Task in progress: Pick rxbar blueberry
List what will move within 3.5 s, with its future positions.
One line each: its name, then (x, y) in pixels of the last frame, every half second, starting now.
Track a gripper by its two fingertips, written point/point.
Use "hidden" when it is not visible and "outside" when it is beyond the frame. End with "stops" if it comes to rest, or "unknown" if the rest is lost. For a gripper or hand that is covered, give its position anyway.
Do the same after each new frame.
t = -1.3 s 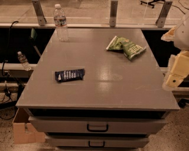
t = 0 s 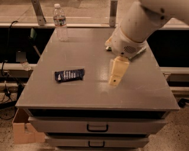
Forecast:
dark blue snack bar: (70, 75) (70, 75) (70, 75) (70, 75) (70, 75) (70, 74) (71, 70) (73, 60)
robot gripper: (113, 84)/(106, 44) (91, 87)/(87, 49) (77, 89)/(76, 54) (73, 88)/(73, 58) (70, 85)/(71, 64) (71, 80)/(71, 67) (73, 75)/(72, 65) (76, 65)/(75, 55)

